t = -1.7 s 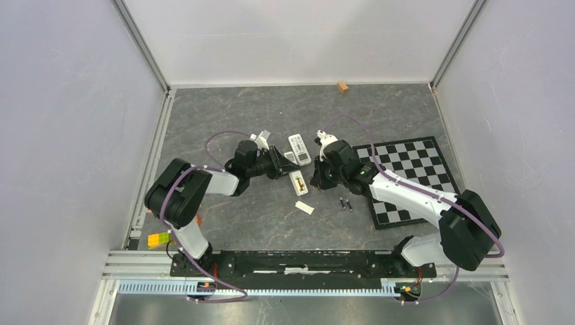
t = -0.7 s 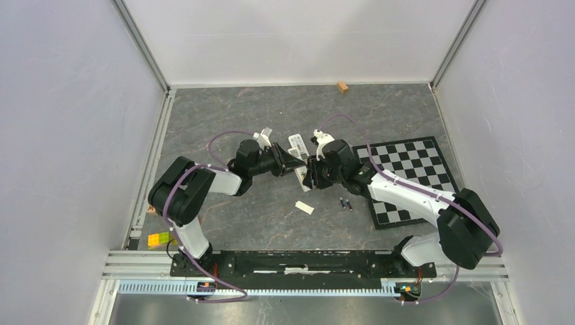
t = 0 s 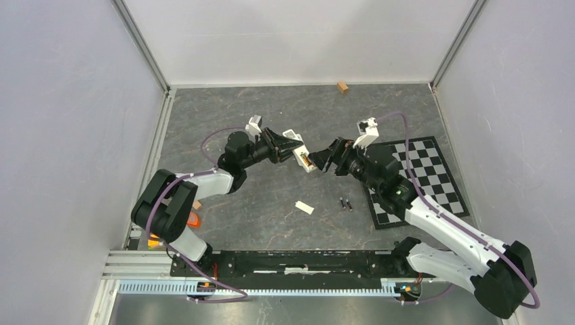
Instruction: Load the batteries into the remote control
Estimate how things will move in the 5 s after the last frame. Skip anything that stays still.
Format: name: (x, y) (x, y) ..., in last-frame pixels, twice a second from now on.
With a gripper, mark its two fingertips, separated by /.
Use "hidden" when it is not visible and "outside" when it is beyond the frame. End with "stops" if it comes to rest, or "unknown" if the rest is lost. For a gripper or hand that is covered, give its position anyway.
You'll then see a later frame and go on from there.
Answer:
white remote with open battery compartment: (299, 151) (298, 138) (297, 134) (296, 133) (295, 131) (292, 134) (286, 147) (277, 168) (272, 183) (269, 187) (267, 187)
robot's left gripper: (302, 146)/(303, 143) (301, 131)/(300, 127) (300, 129)/(299, 125) (301, 127)/(299, 124) (300, 125)/(299, 122) (295, 128)/(296, 126) (290, 136)/(291, 135) (275, 171)/(277, 170) (267, 179)/(271, 176) (253, 187)/(263, 176) (237, 184)/(253, 170)
robot's right gripper: (310, 154)/(327, 155) (308, 145)/(317, 147) (309, 141)/(314, 143) (310, 138)/(313, 141) (309, 138)/(312, 140) (306, 146)/(317, 150) (307, 159)/(322, 151) (288, 191)/(304, 175) (290, 192)/(308, 180) (293, 193)/(311, 181) (299, 204)/(314, 191)

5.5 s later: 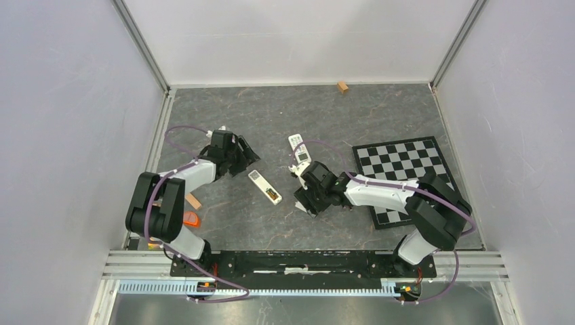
small white battery cover: (305, 207) (305, 207) (305, 207) (305, 207) hidden hidden (341, 159) (340, 159) (339, 160) (339, 161) (339, 165)
robot's left gripper: (246, 167)/(259, 158) (246, 176)/(257, 168) (232, 175)/(249, 163) (228, 175)/(245, 163) (235, 190)/(250, 178) (250, 197)/(261, 187) (263, 201)/(275, 192) (261, 187)/(274, 178) stops
robot's right gripper: (309, 212)/(320, 201) (308, 214)/(314, 206) (309, 213)/(313, 207) (310, 213)/(313, 207) (309, 214)/(311, 210) (310, 213)/(312, 209) (310, 210)/(313, 206) (329, 171)/(344, 167) (336, 159)/(350, 158) (334, 162)/(346, 162) (336, 165)/(341, 165)

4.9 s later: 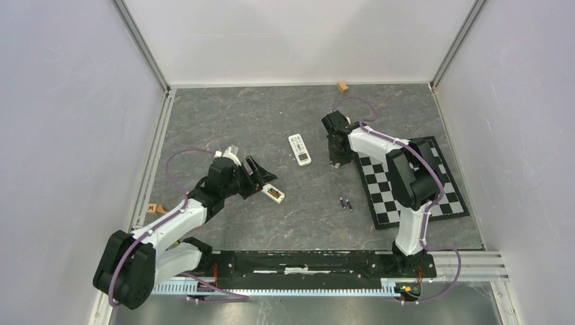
small white battery cover: (338, 162) (342, 175) (345, 182) stops
robot's left gripper: (262, 186)/(275, 177) (262, 186)/(276, 176) (262, 186)/(276, 176) (261, 185)/(275, 176) (260, 185)/(274, 176) (260, 185)/(274, 176) (260, 185)/(274, 176) (267, 181)/(280, 173) (273, 178)/(286, 170) (273, 178)/(286, 170) (277, 179)/(290, 172)
robot's right gripper: (336, 164)/(341, 163) (340, 180)/(345, 178) (340, 183)/(356, 180) (338, 180)/(354, 182) (335, 173)/(345, 173) (330, 177)/(345, 174) (339, 186)/(350, 184) stops

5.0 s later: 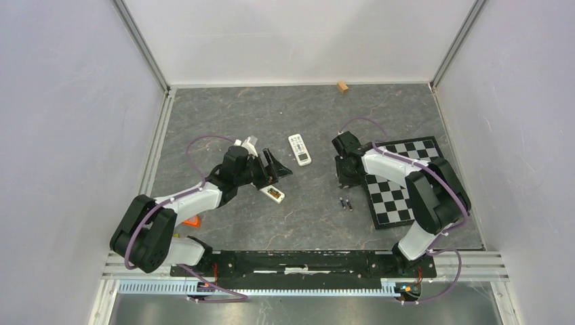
robot's left gripper: (278, 179)/(291, 172) (281, 178)/(294, 171) (281, 178)/(294, 171) (283, 178)/(296, 171) (293, 179)/(306, 172) (309, 179)/(321, 171) (320, 183)/(332, 176) (326, 184)/(336, 177) (325, 183)/(331, 178) stops

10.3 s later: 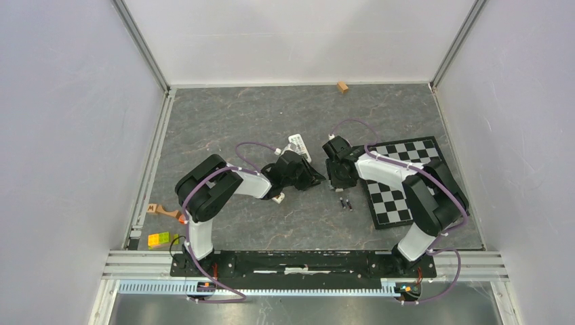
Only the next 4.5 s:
small white battery cover: (339, 185) (340, 185) (354, 193) (355, 195) (355, 195) (355, 195) (355, 195) (355, 195) (354, 194) (344, 188)
robot's left gripper: (319, 181)/(324, 178) (320, 181)/(324, 177) (324, 182)/(328, 178) (324, 182)/(329, 178) (324, 182)/(329, 178) (324, 182)/(329, 179) (325, 182)/(329, 179) (325, 182)/(329, 179) (325, 183)/(330, 179) (329, 184)/(336, 179)
robot's right gripper: (334, 189)/(344, 188) (338, 189)/(342, 188) (341, 192)/(346, 191) (344, 191)/(354, 189) (352, 196)/(360, 195) (351, 198)/(360, 198) (352, 200)/(361, 199) (351, 198)/(356, 197) (351, 197)/(356, 196) (344, 190)/(349, 189)

